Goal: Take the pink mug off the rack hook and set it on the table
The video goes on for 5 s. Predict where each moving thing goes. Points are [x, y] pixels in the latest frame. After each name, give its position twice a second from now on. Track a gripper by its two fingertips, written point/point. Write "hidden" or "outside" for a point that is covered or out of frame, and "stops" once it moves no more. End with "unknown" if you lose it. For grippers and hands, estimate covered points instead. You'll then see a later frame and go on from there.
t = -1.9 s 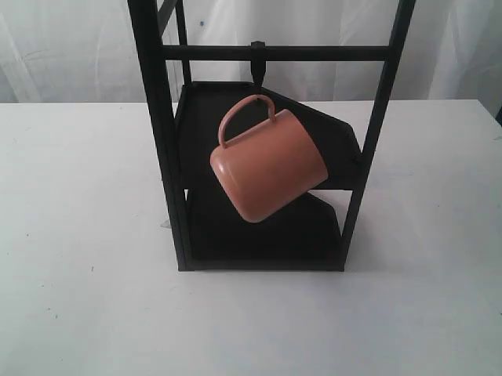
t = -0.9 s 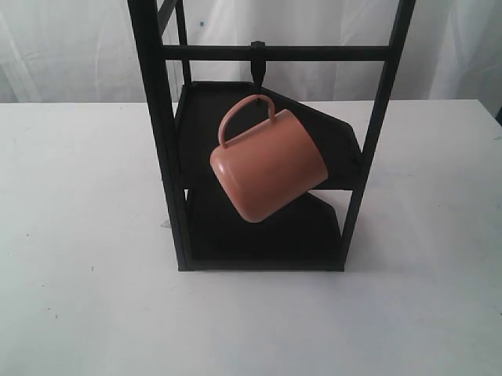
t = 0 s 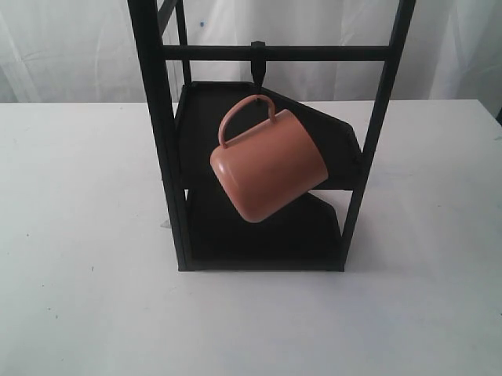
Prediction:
pink mug: [267, 163] [267, 163] [267, 163] [267, 163] [267, 163] [266, 163] [261, 165] [256, 166] [254, 167] [253, 168] [250, 170]
robot's right gripper: outside [428, 231]/[428, 231] [340, 227]/[340, 226] [328, 183]/[333, 174] [323, 131]/[347, 108] [308, 145]/[327, 130] [285, 166]/[303, 146] [262, 198]/[279, 170] [268, 190]/[276, 176] [271, 183]/[273, 181] [269, 185]/[270, 183]

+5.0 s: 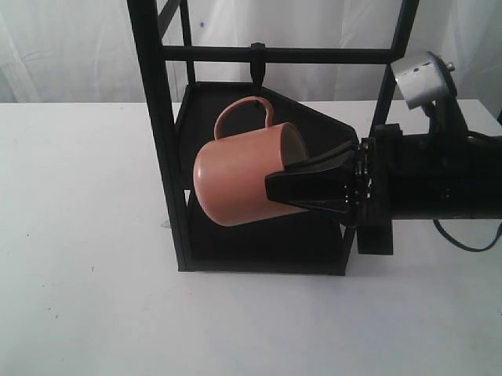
pink mug: [250, 170] [247, 160] [225, 192] [184, 315] [247, 338] [230, 294] [263, 333] [238, 323] [181, 307] [155, 285] [163, 276]
robot's right gripper: [269, 185]/[270, 183] [273, 176]/[274, 173] [257, 196]/[257, 192] outside outside outside/[232, 373] [264, 370]/[265, 363] [204, 341]/[207, 336] [145, 319]/[148, 315] [113, 297]/[117, 294] [130, 286]/[132, 283]

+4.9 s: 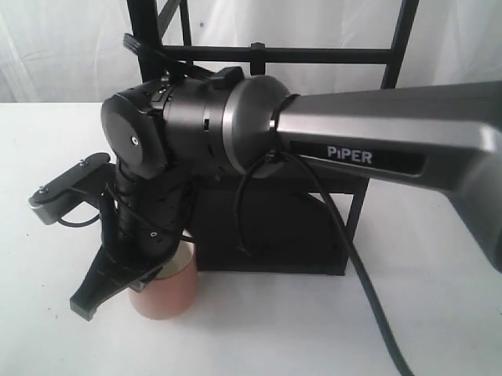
pink mug: [162, 275] [163, 278] [164, 281] [164, 283] [163, 285] stops
robot's right gripper: [132, 289]/[135, 286] [134, 293]/[136, 290] [136, 297]/[138, 294] [135, 298]/[137, 295] [129, 305]/[139, 292] [125, 283]/[136, 270] [152, 270]/[165, 255] [278, 322]/[284, 304] outside outside outside

